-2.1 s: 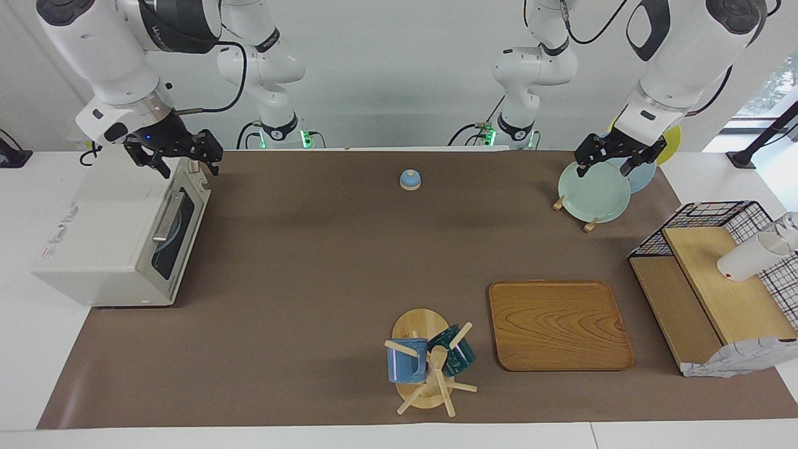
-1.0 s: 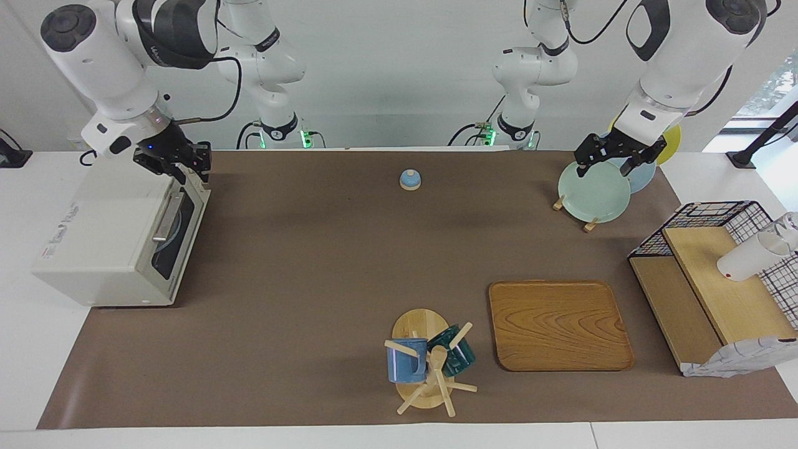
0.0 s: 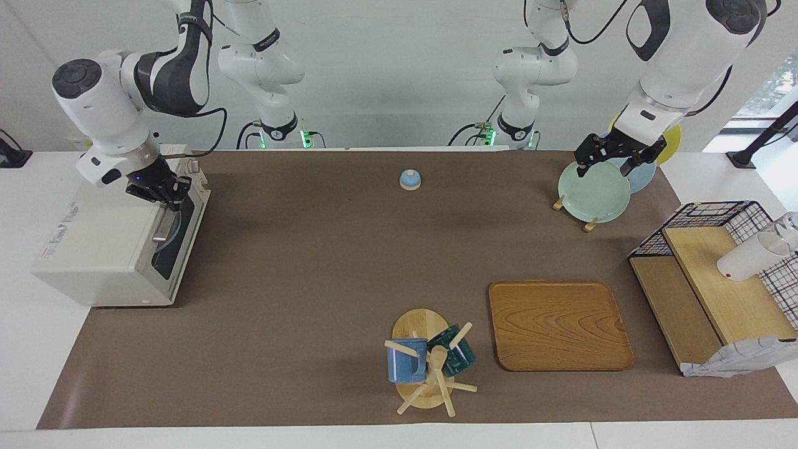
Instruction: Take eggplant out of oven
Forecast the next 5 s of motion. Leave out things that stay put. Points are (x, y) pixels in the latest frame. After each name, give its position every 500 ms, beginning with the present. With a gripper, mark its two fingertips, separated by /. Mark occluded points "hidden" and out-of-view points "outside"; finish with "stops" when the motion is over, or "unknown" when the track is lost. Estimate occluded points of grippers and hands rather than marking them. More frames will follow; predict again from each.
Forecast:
toaster oven door: (177, 234) (180, 237) (191, 244) (205, 250) (215, 252) stops
light blue plate: hidden hidden (162, 232) (173, 232) (185, 231) (190, 232) (191, 232) (191, 232) (198, 235) (250, 230) (334, 217)
dark purple eggplant: hidden hidden hidden hidden (196, 239) (196, 239) (196, 239) (196, 239) (197, 241) (242, 233) (327, 220)
robot's left gripper: (583, 174)/(623, 173) (583, 174)/(623, 173) (585, 174)/(625, 172) (585, 174)/(625, 172) (586, 174)/(625, 173) (600, 179)/(615, 178) (602, 180)/(614, 179) (592, 177)/(632, 175) (598, 180)/(621, 179) (609, 180)/(609, 180) (597, 180)/(625, 179)
robot's right gripper: (175, 208)/(175, 208) (184, 210)/(184, 210) (215, 223)/(215, 223) (244, 249)/(245, 249) (245, 248)/(246, 248) (222, 233)/(245, 231) (224, 235)/(243, 233) (222, 235)/(241, 233) (232, 232)/(235, 232) (277, 219)/(278, 219) (370, 201)/(371, 201)

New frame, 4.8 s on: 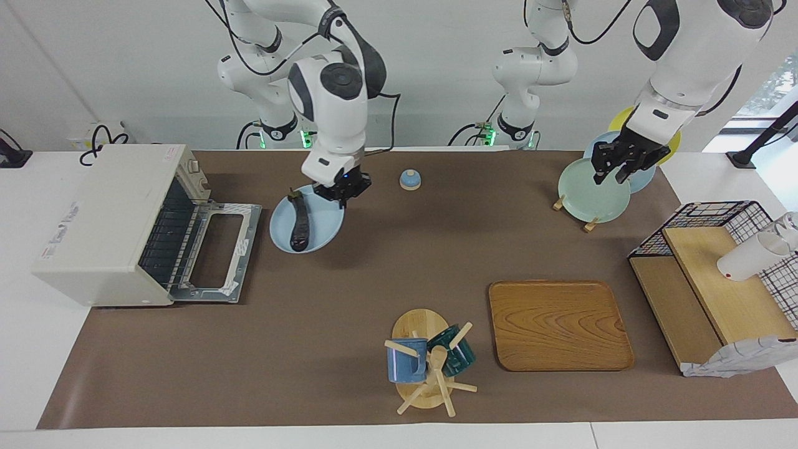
toaster oven door: (217, 252) (217, 252) (217, 252) (217, 252) (217, 252) (217, 252) (217, 252) (209, 250) (187, 242) (177, 234) (177, 234)
light blue plate: (307, 220) (390, 213) (410, 228) (419, 237) stops
dark purple eggplant: (299, 222) (384, 215) (403, 230) (419, 236) (416, 235) (413, 234) (412, 234) (411, 234) (411, 234) (426, 241) (487, 255)
robot's left gripper: (601, 181)/(618, 180) (593, 178)/(633, 177) (598, 181)/(625, 180) (610, 182)/(611, 182) (597, 184)/(619, 184) (517, 195)/(556, 198) (415, 212)/(449, 218) (392, 224)/(423, 231) (397, 230)/(422, 235) (406, 235)/(415, 237) (491, 245)/(501, 246)
robot's right gripper: (340, 207)/(341, 207) (427, 206)/(428, 206) (442, 225)/(443, 225) (451, 228)/(461, 225) (359, 229)/(359, 229) (288, 242)/(289, 242) (258, 251)/(259, 251) (249, 243)/(249, 243) (182, 209)/(182, 209) (175, 182)/(196, 178) (165, 178)/(211, 172)

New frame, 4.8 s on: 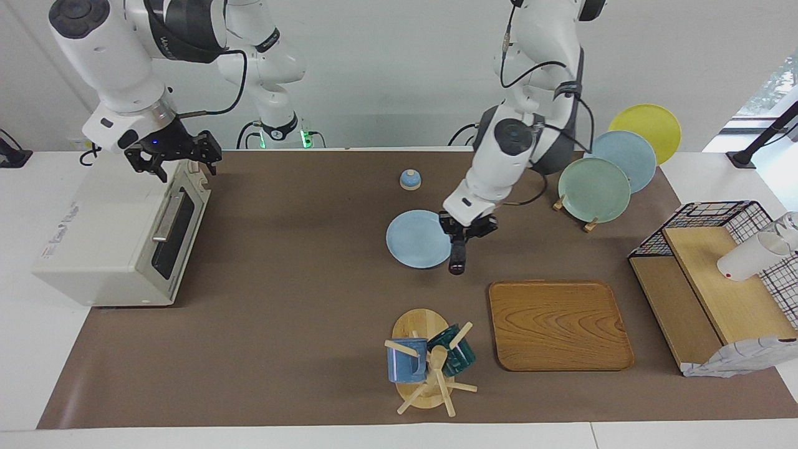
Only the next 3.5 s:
dark purple eggplant: (458, 248) (546, 269) (551, 293) (556, 316) stops
robot's left gripper: (452, 241)/(462, 242) (540, 262)/(550, 263) (555, 303)/(565, 302) (550, 308)/(565, 308) (575, 281)/(611, 282) (611, 199)/(652, 199) (595, 175)/(635, 174) (590, 164)/(630, 164)

